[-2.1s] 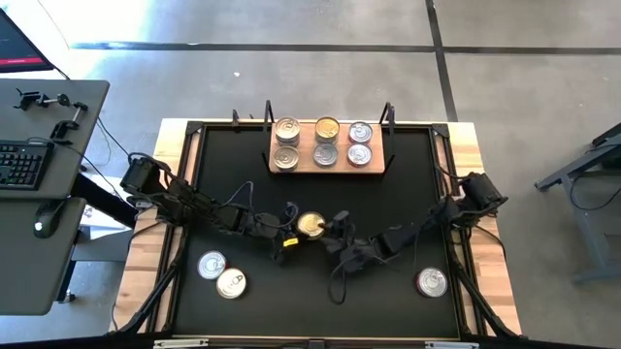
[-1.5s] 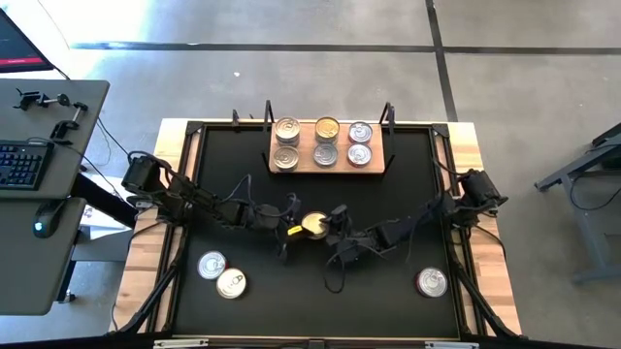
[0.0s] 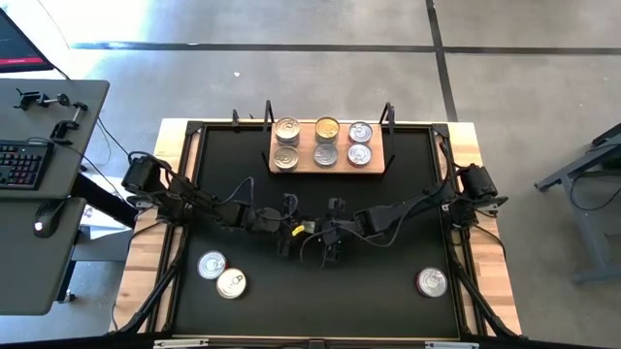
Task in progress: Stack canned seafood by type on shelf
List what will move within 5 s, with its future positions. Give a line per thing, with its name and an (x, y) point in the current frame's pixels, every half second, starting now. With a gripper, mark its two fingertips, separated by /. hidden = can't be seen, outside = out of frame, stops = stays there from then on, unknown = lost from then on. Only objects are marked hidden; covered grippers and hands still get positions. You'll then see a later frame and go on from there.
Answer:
flat gold can: (310, 229) (307, 234) (304, 238) (303, 240) (305, 238) (317, 227) (322, 201) (324, 171) (326, 153) stops
left gripper: (310, 222)/(307, 239) (304, 225)/(300, 242) (299, 229)/(294, 244) (296, 230)/(291, 245) (297, 229)/(294, 243) (293, 216)/(298, 230) (292, 211)/(298, 226) stops
right gripper: (310, 222)/(310, 238) (312, 227)/(311, 243) (313, 232)/(311, 248) (314, 234)/(311, 250) (314, 230)/(311, 246) (322, 220)/(320, 236) (324, 194)/(322, 210) (325, 164)/(323, 181) (325, 145)/(323, 164) (323, 148)/(322, 167) (337, 206)/(336, 225)

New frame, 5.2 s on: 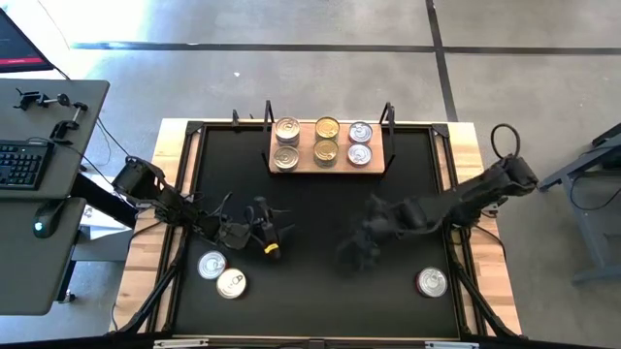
red can with silver lid: (431, 282) hidden hidden hidden (305, 220) (298, 216) (298, 216) (308, 214) stops
left gripper: (292, 211)/(296, 226) (295, 214)/(299, 229) (297, 217)/(300, 232) (297, 218)/(301, 233) (301, 227)/(302, 241) (296, 218)/(293, 234) (296, 212)/(290, 234) (301, 209)/(297, 230) (306, 205)/(304, 227) (309, 205)/(307, 227) (311, 206)/(310, 228)
right gripper: (344, 236)/(343, 253) (421, 273)/(410, 297) (433, 270)/(419, 293) (377, 272)/(377, 298) (337, 234)/(336, 251) (335, 243)/(337, 247) (334, 250)/(336, 255) (331, 242)/(333, 246) (331, 240)/(333, 245) (331, 237)/(332, 247) (332, 234)/(331, 248)

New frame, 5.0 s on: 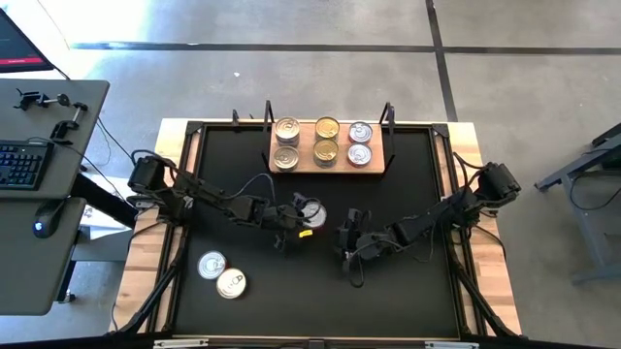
red can with silver lid: (312, 215) (317, 219) (321, 231) (330, 226) (339, 222) (348, 191) (356, 134) hidden hidden hidden (361, 131)
left gripper: (311, 206)/(310, 228) (316, 209)/(313, 232) (320, 219)/(315, 242) (315, 218)/(310, 241) (310, 216)/(305, 240) (305, 217)/(300, 241) (301, 220)/(297, 243) (301, 220)/(297, 243) (299, 221)/(295, 245) (295, 223)/(292, 247) (285, 226)/(281, 250)
right gripper: (332, 234)/(331, 248) (331, 230)/(330, 247) (326, 229)/(327, 244) (334, 225)/(336, 241) (342, 222)/(344, 238) (350, 190)/(351, 206) (355, 129)/(354, 148) (359, 126)/(358, 145) (357, 140)/(355, 159) (349, 166)/(347, 185) (339, 193)/(337, 212)

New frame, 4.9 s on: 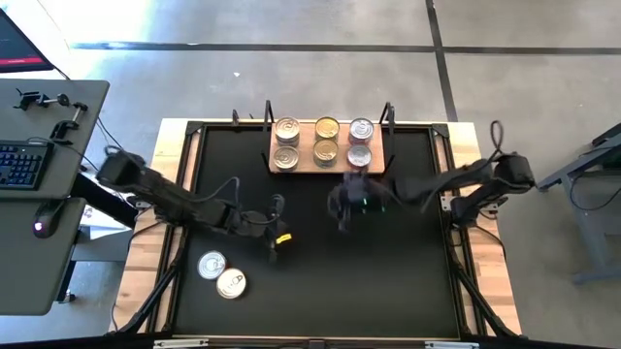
blue can with pale gold lid: (231, 283) (231, 283) (231, 283) (245, 270) (270, 248) (284, 234) (282, 233) (275, 230) (272, 228) (268, 228) (257, 230)
left gripper: (292, 224)/(289, 248) (259, 236)/(247, 259) (246, 261)/(228, 282) (256, 259)/(238, 280) (277, 238)/(264, 260) (287, 225)/(279, 246) (281, 224)/(279, 242) (269, 222)/(271, 238) (267, 221)/(269, 235) (265, 221)/(269, 233) (265, 219)/(268, 227)
right gripper: (343, 187)/(342, 207) (322, 216)/(321, 232) (318, 222)/(316, 237) (317, 222)/(315, 236) (317, 221)/(315, 236) (317, 222)/(315, 237) (316, 224)/(315, 240) (308, 219)/(309, 239) (283, 220)/(286, 239) (273, 220)/(276, 238) (276, 219)/(279, 238)

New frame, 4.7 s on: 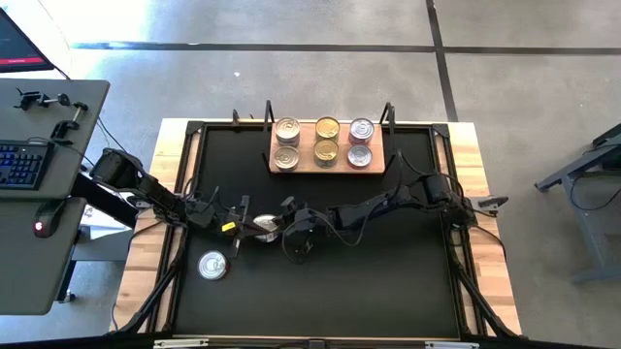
blue can with pale gold lid: (266, 228) (250, 232) (256, 229) (262, 226) (270, 225) (279, 227) (288, 229) (287, 240) (278, 233) (274, 227) (274, 225)
left gripper: (265, 221)/(270, 233) (266, 218)/(267, 224) (267, 216)/(265, 229) (269, 214)/(262, 234) (273, 214)/(264, 237) (281, 216)/(273, 239) (289, 218)/(282, 241) (283, 230)/(283, 249) (272, 227)/(274, 239) (272, 221)/(275, 231) (278, 218)/(281, 225)
right gripper: (273, 220)/(276, 238) (278, 219)/(281, 238) (287, 221)/(290, 240) (297, 222)/(299, 241) (306, 223)/(307, 242) (314, 223)/(314, 242) (322, 223)/(321, 242) (329, 227)/(327, 243) (306, 226)/(307, 245) (290, 222)/(292, 241) (286, 220)/(288, 238)

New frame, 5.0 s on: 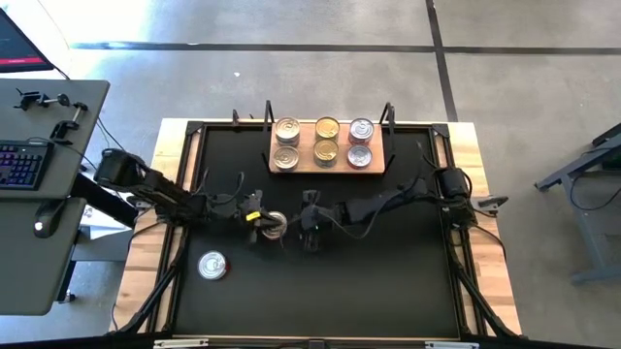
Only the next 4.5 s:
blue can with pale gold lid: (274, 225) (275, 224) (280, 221) (284, 226) (286, 224) (288, 225) (288, 225) stops
left gripper: (278, 218)/(281, 225) (276, 218)/(271, 236) (272, 215)/(268, 236) (271, 219)/(266, 240) (278, 222)/(272, 242) (281, 223)/(273, 243) (287, 217)/(279, 238) (295, 214)/(291, 237) (293, 213)/(291, 235) (289, 213)/(290, 231)
right gripper: (286, 220)/(288, 238) (285, 209)/(283, 229) (289, 213)/(287, 234) (299, 226)/(299, 245) (293, 214)/(290, 237) (301, 214)/(296, 236) (308, 215)/(302, 237) (320, 222)/(317, 239) (316, 224)/(315, 239) (303, 220)/(306, 235)

